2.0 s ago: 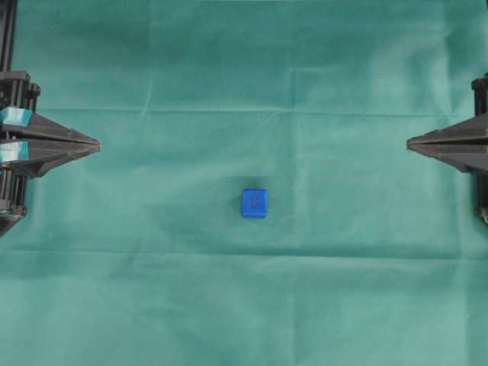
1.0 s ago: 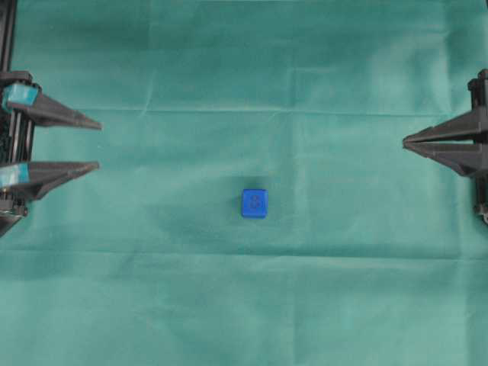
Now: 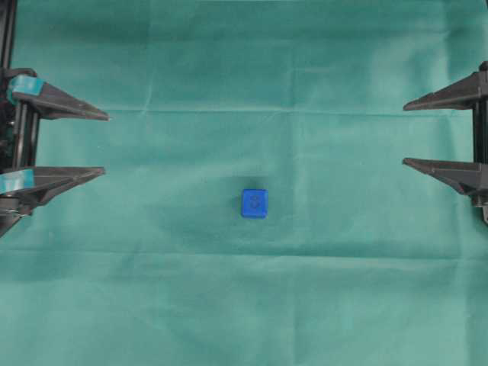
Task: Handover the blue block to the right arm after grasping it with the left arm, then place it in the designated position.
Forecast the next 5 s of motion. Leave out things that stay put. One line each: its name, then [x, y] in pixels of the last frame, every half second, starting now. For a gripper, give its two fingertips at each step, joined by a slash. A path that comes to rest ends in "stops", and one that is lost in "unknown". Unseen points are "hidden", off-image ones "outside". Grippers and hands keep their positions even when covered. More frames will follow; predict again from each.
robot's left gripper: [110, 102]/[102, 175] [171, 101]/[165, 176] [237, 104]/[235, 179] [249, 110]/[247, 183] [262, 130]/[260, 197] [266, 131]/[264, 198] [266, 131]/[264, 198] [266, 131]/[265, 198] [266, 131]/[265, 198] [265, 140]/[264, 203] [266, 161]/[265, 215]
robot's right gripper: [417, 165]/[414, 98] [417, 165]/[414, 98] [416, 166]/[413, 98] [415, 166]/[412, 99] [414, 167]/[411, 100] [413, 167]/[411, 100] [413, 167]/[410, 100] [413, 168]/[410, 101] [413, 168]/[410, 101] [412, 168]/[409, 101] [407, 169]/[405, 103]

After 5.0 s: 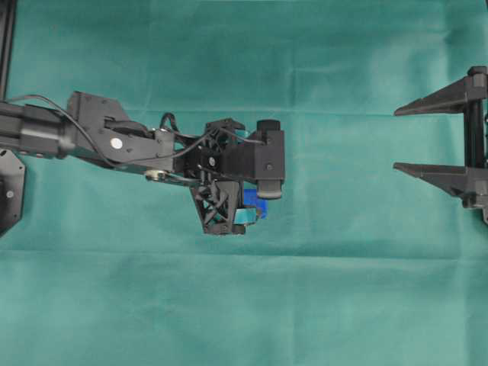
blue block: [254, 203] [255, 203] [254, 203] [253, 201] [254, 201] [257, 189] [258, 170] [259, 157] stops
robot's left gripper: [266, 161]/[265, 215] [266, 170]/[265, 220] [263, 172]/[262, 219] [262, 186]/[262, 208] [261, 188]/[260, 211] [268, 174]/[267, 200] [274, 155]/[273, 186] [274, 140]/[272, 173] stops

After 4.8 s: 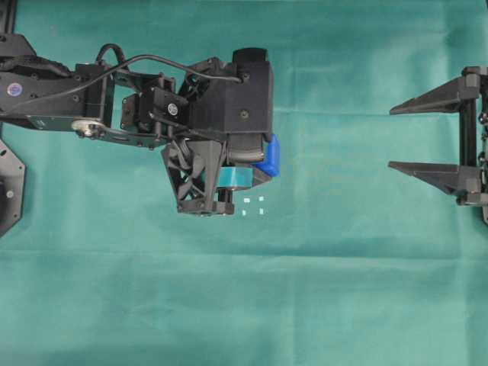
blue block: [260, 155] [259, 155] [240, 146] [232, 143] stops
robot's left gripper: [274, 140]/[272, 173] [273, 140]/[271, 173] [257, 129]/[255, 164] [250, 127]/[249, 162] stops
robot's right gripper: [401, 167]/[400, 103] [401, 167]/[400, 103] [401, 167]/[400, 103] [401, 167]/[401, 102] [402, 165]/[403, 95] [401, 155]/[410, 82] [394, 156]/[407, 111] [396, 162]/[411, 117] [396, 163]/[411, 119] [392, 163]/[407, 119] [363, 168]/[370, 126]

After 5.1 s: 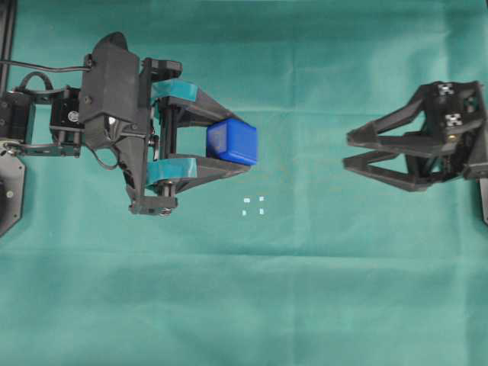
blue block: [232, 141] [232, 141] [231, 141] [231, 141] [231, 140] [231, 140] [231, 142] [239, 141] [247, 141] [256, 142] [263, 131]
robot's left gripper: [250, 127]/[249, 161] [250, 127]/[249, 161] [249, 127]/[248, 161] [249, 127]/[248, 161] [249, 126]/[248, 159] [249, 125]/[248, 159] [248, 108]/[247, 180] [237, 104]/[235, 178] [202, 101]/[198, 176] stops
robot's right gripper: [354, 169]/[359, 127] [306, 170]/[301, 128] [250, 169]/[234, 128] [235, 165]/[216, 125] [234, 155]/[220, 127] [234, 157]/[220, 128] [234, 156]/[220, 128] [235, 156]/[221, 127] [250, 156]/[238, 127] [258, 159]/[248, 114] [260, 150]/[260, 101]

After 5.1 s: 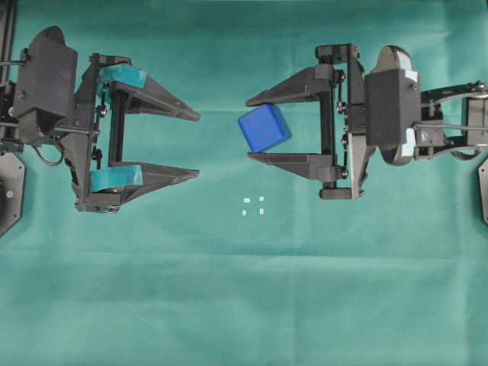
blue block: [265, 128] [265, 128] [266, 129] [268, 130] [277, 133] [292, 137] [292, 141] [284, 151] [268, 171] [252, 191] [244, 200]
robot's right gripper: [260, 148]/[261, 99] [261, 148]/[261, 100] [261, 148]/[261, 99] [261, 149]/[261, 101] [270, 149]/[274, 103] [285, 157]/[294, 114] [286, 158]/[294, 115] [276, 168]/[283, 128] [261, 189]/[267, 153] [249, 207]/[253, 173] [236, 212]/[240, 180]

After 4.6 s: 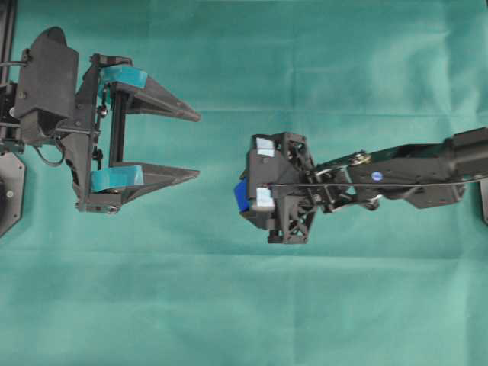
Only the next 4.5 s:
blue block: [249, 195] [243, 201] [238, 205] [239, 205] [250, 204] [260, 200] stops
robot's right gripper: [244, 208]/[248, 174] [234, 214]/[238, 182] [233, 216]/[237, 184] [232, 217]/[236, 185] [233, 222]/[240, 176] [233, 212]/[241, 163] [247, 178]/[261, 123] [260, 160]/[276, 101] [281, 149]/[297, 86] [310, 138]/[324, 68]

